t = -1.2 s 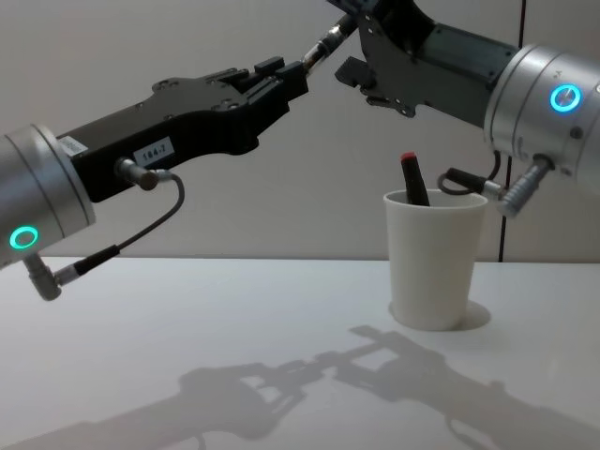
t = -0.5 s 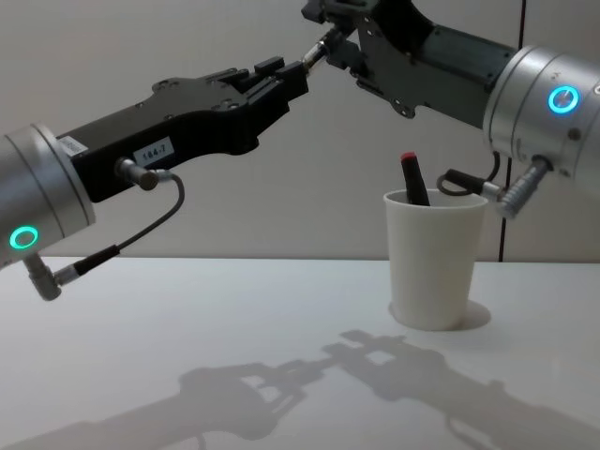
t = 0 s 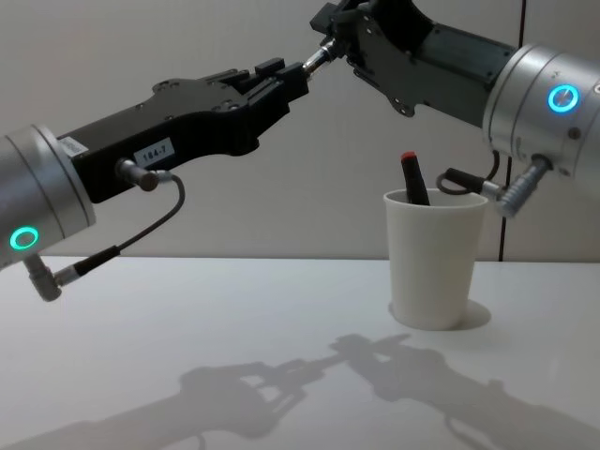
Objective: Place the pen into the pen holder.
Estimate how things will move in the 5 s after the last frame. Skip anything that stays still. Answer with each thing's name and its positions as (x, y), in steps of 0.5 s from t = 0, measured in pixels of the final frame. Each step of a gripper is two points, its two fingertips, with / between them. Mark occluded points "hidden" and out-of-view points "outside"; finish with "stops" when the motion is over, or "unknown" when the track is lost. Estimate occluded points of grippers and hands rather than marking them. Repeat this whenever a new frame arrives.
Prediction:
black and silver pen: (299, 77) (299, 77) (312, 92) (328, 92) (393, 80) (420, 76) (447, 72) (474, 68) (457, 107) (441, 146) (424, 185)
left gripper: (280, 68)/(302, 74) (280, 68)/(302, 74) (270, 64)/(318, 73) (256, 65)/(332, 79) stops
right gripper: (317, 22)/(328, 44) (317, 22)/(328, 44) (318, 24)/(329, 45) (331, 25)/(343, 45) (392, 9)/(408, 25) (412, 9)/(428, 23) (432, 8)/(449, 21) (453, 8)/(470, 19) (435, 42)/(456, 47) (418, 76)/(442, 75) (400, 111)/(428, 103)

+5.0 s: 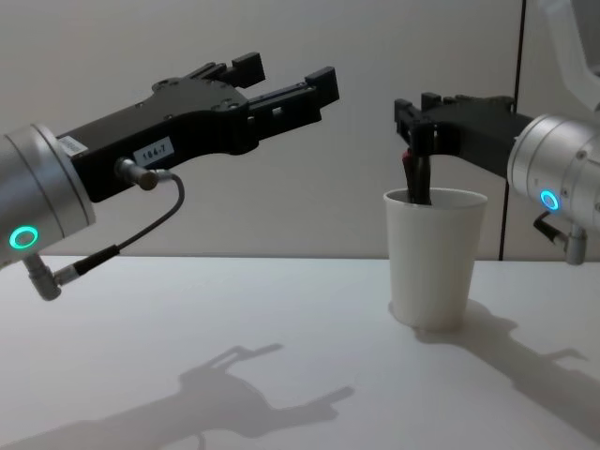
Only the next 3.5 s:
black and silver pen: (424, 185) (420, 202) (416, 220) (412, 238) stops
left gripper: (256, 65)/(332, 79) (255, 67)/(331, 82) (255, 70)/(331, 84) (254, 72)/(330, 87) (239, 117)/(317, 138) (218, 157)/(299, 183) (196, 175)/(278, 205) (187, 181)/(269, 212)
right gripper: (400, 111)/(428, 103) (418, 98)/(465, 89) (435, 85)/(502, 76) (453, 72)/(538, 62) (490, 154)/(577, 143) (515, 207)/(598, 196) stops

